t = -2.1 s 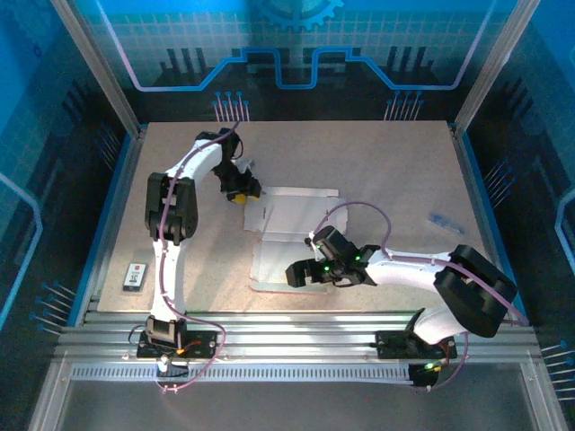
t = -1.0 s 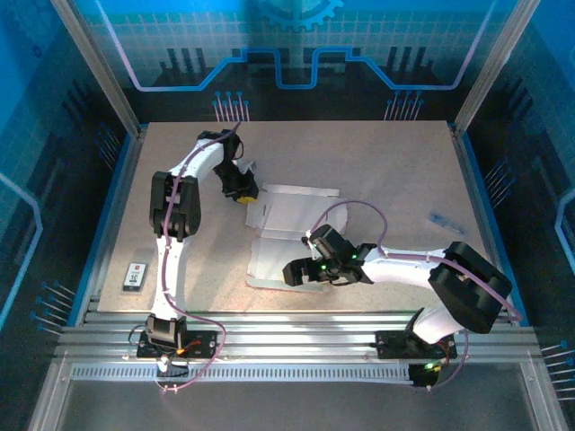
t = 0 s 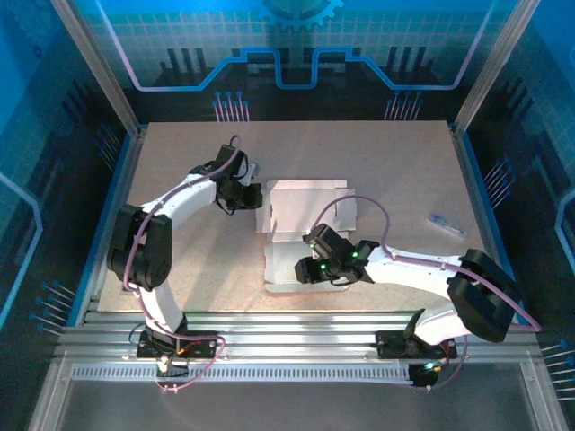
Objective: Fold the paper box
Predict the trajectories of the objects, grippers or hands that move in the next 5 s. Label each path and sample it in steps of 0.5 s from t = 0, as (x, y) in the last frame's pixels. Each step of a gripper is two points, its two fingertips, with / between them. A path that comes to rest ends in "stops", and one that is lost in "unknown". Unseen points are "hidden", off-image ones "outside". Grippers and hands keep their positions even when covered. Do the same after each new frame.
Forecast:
white and pink paper box: (306, 233) (305, 238) (304, 243) (303, 250) (301, 254) (303, 257) (312, 261) (313, 263) (308, 265) (306, 266) (304, 267)
robot's left gripper: (259, 204)/(260, 204) (258, 213)/(258, 213) (256, 229)/(258, 229) (256, 235)/(258, 236) (258, 234)/(260, 234) (259, 234)/(260, 234) (266, 237)/(267, 237) (269, 235)/(269, 235) (274, 238)/(275, 238) stops
robot's right gripper: (299, 273)/(309, 271) (305, 284)/(306, 284) (304, 283)/(305, 283) (298, 285)/(298, 285) (291, 287)/(291, 287) (284, 287)/(286, 287) (288, 267)/(291, 267) (309, 288)/(310, 288) (299, 293)/(300, 293) (297, 293)/(298, 293) (293, 292)/(293, 292)

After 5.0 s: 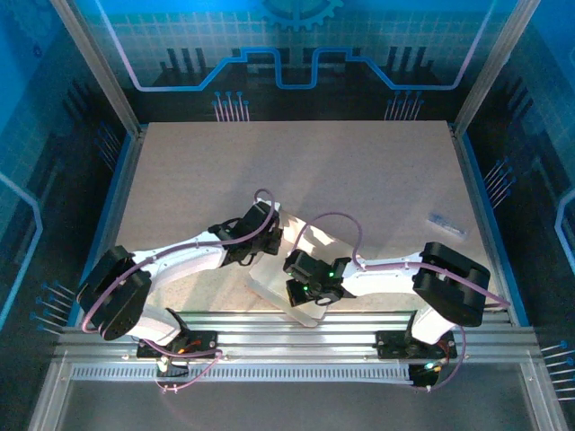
white and pink paper box: (304, 267) (303, 268) (303, 270) (303, 271) (304, 271) (303, 273) (299, 275) (295, 278) stops
robot's left gripper: (274, 237)/(274, 237) (273, 237)/(273, 237) (273, 237)/(273, 237) (273, 238)/(274, 238) (274, 239)/(275, 239) (275, 239)/(275, 239) (275, 239)/(276, 239) (273, 244)/(276, 245) (256, 246)/(263, 247) (267, 238)/(273, 238) (279, 218)/(287, 219)
robot's right gripper: (293, 292)/(293, 292) (294, 283)/(295, 283) (292, 270)/(295, 269) (305, 215)/(313, 212) (295, 222)/(303, 220) (293, 225)/(298, 223) (294, 225)/(298, 223) (297, 228)/(299, 226) (304, 230)/(305, 228) stops

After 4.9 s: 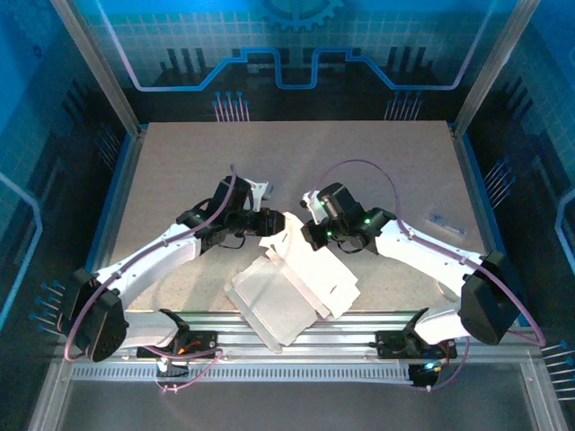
white and pink paper box: (293, 280) (292, 281) (292, 281) (292, 280) (292, 280) (293, 280) (294, 281) (296, 281) (298, 280) (300, 279) (311, 275)
robot's left gripper: (278, 222)/(285, 222) (278, 213)/(292, 214) (280, 211)/(294, 212) (284, 212)/(292, 213) (289, 216)/(296, 217) (297, 222)/(304, 223) (274, 211)/(285, 212) (269, 211)/(281, 213) (275, 214)/(283, 217) (279, 218)/(279, 218) (276, 223)/(276, 223)
robot's right gripper: (305, 231)/(306, 231) (303, 231)/(304, 230) (303, 231)/(304, 231) (305, 230)/(306, 229) (305, 230)/(306, 229) (306, 230)/(307, 230) (308, 232)/(309, 231) (304, 232)/(304, 231) (306, 228)/(306, 228) (304, 227)/(306, 225) (294, 225)/(304, 216)

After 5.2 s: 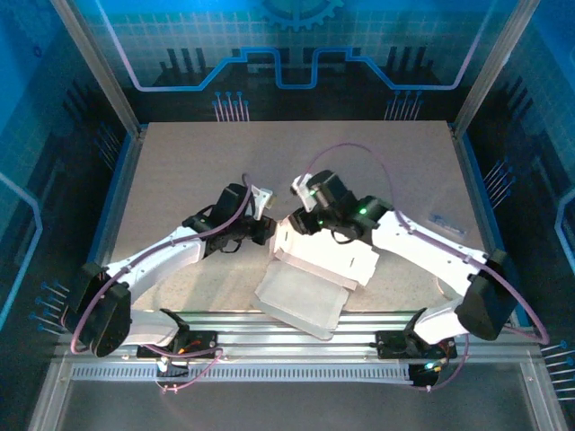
white and pink paper box: (315, 274) (316, 270) (309, 272) (301, 274) (314, 276) (313, 278) (314, 279) (314, 280) (312, 283) (311, 285) (309, 286)
robot's left gripper: (274, 226)/(275, 226) (277, 222)/(277, 222) (278, 221)/(278, 221) (280, 225)/(281, 225) (281, 227)/(282, 228) (280, 230)/(281, 230) (280, 233)/(281, 233) (279, 234)/(280, 235) (280, 236)/(281, 236) (274, 241)/(278, 242) (263, 245)/(273, 249)
robot's right gripper: (294, 218)/(307, 209) (303, 197)/(315, 194) (300, 209)/(310, 207) (294, 212)/(305, 210) (290, 216)/(301, 214) (288, 215)/(300, 213) (284, 219)/(296, 217) (282, 220)/(294, 217) (281, 220)/(294, 217) (278, 226)/(290, 222) (277, 228)/(288, 224)

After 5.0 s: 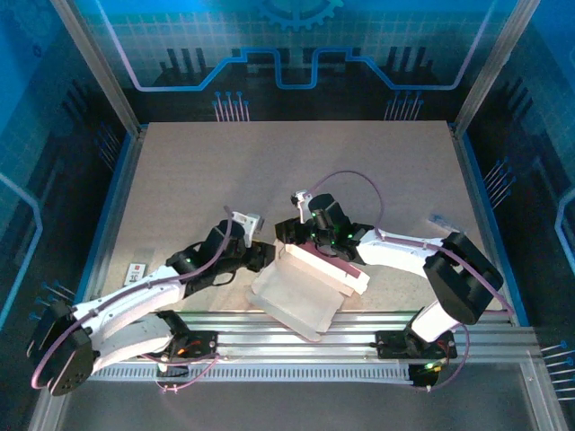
robot's left gripper: (263, 245)/(274, 248) (254, 252)/(266, 254) (266, 249)/(279, 254) (272, 246)/(284, 252) (275, 242)/(289, 250) (252, 239)/(266, 244) (260, 246)/(273, 252) (276, 247)/(287, 255) (278, 245)/(289, 255) (250, 245)/(265, 253) (260, 249)/(274, 255)

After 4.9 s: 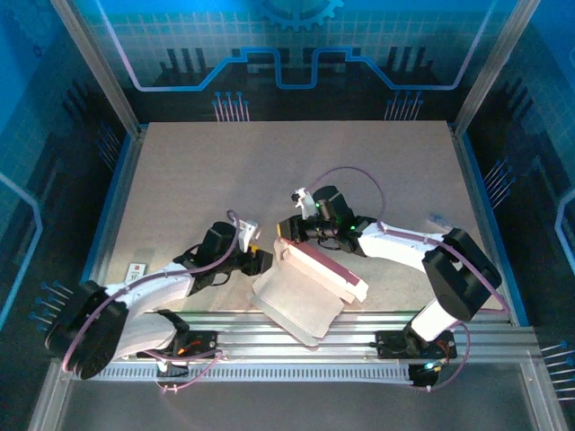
white and pink paper box: (307, 288) (306, 288) (305, 288) (305, 287) (307, 282) (297, 269) (292, 261) (293, 261) (292, 260) (289, 259) (286, 258)
robot's left gripper: (258, 250)/(272, 256) (271, 243)/(283, 251) (281, 243)/(288, 249) (286, 240)/(291, 244) (286, 239)/(288, 240) (267, 229)/(269, 230) (257, 225)/(260, 226) (253, 228)/(261, 230) (253, 228)/(256, 229) (251, 226)/(258, 228) (238, 231)/(269, 235)
robot's right gripper: (279, 229)/(282, 228) (277, 230)/(279, 229) (279, 229)/(281, 228) (281, 227)/(284, 226) (288, 225)/(296, 225) (315, 221)/(326, 219) (313, 273)/(320, 270) (304, 285)/(311, 283) (303, 287)/(310, 284) (301, 285)/(308, 283) (300, 270)/(311, 265)

